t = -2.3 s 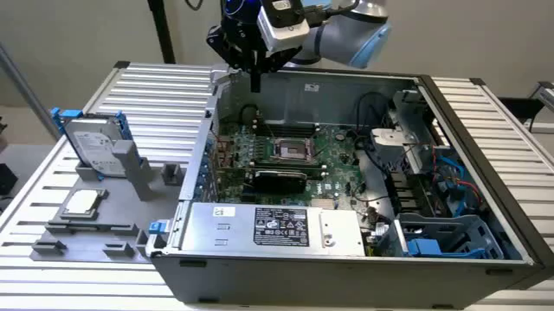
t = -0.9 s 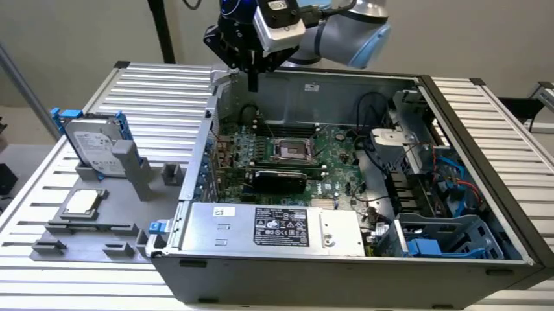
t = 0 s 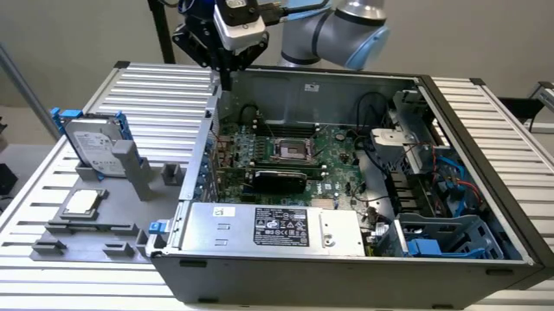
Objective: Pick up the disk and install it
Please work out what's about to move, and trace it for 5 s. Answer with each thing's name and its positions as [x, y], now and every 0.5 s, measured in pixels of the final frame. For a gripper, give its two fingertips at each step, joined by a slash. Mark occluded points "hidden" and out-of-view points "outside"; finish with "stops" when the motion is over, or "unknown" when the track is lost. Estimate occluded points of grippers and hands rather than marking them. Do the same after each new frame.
gripper: [230, 85]/[230, 85] [216, 85]/[216, 85] [202, 83]/[201, 83] [187, 82]/[187, 82] [173, 81]/[173, 81] [159, 79]/[159, 79] [145, 78]/[145, 78] [131, 77]/[131, 77] [117, 78]/[117, 77] [103, 79]/[103, 79] [88, 80]/[88, 80]

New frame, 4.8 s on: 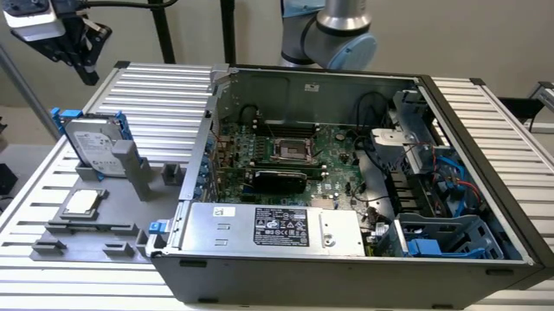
gripper: [94, 79]/[94, 79] [80, 81]/[80, 81] [69, 85]/[68, 85] [64, 87]/[63, 87] stops

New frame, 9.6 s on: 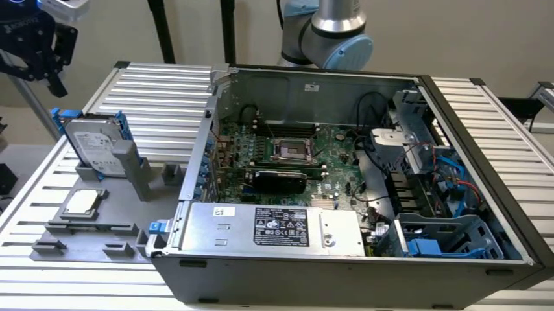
gripper: [62, 91]/[61, 91] [60, 92]/[60, 92] [60, 92]/[60, 93] [60, 93]/[60, 93] [60, 94]/[60, 94] [61, 95]/[61, 95] [64, 95]/[64, 95] [65, 96]/[65, 96] [68, 95]/[63, 101] [71, 93]/[60, 106] [74, 96]/[61, 112]

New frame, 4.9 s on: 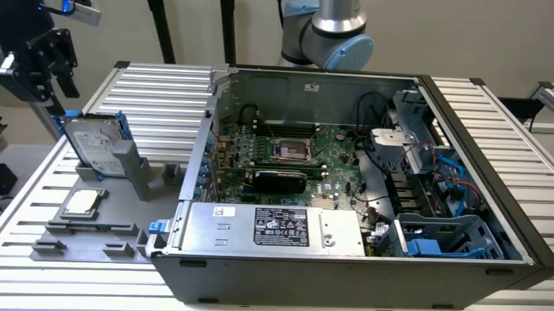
gripper: [73, 95]/[60, 111] [76, 99]/[63, 116] [78, 103]/[66, 120] [80, 108]/[68, 124] [83, 112]/[70, 128] [85, 116]/[73, 132] [86, 119]/[75, 136] [87, 120]/[76, 137] stops

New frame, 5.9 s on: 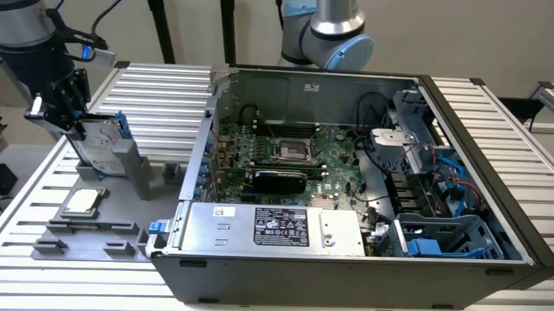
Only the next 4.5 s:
hard disk in blue caddy: [99, 143] [99, 144] [98, 145] [98, 146] [98, 146] [98, 146] [97, 145] [95, 140] [90, 132] [86, 123]
gripper: [86, 126]/[80, 136] [86, 127]/[80, 136] [84, 129]/[79, 138] [84, 129]/[79, 138] [84, 129]/[79, 138] [84, 129]/[79, 138] [84, 129]/[78, 138] [81, 123]/[75, 132] [76, 114]/[69, 122] [70, 103]/[64, 112]

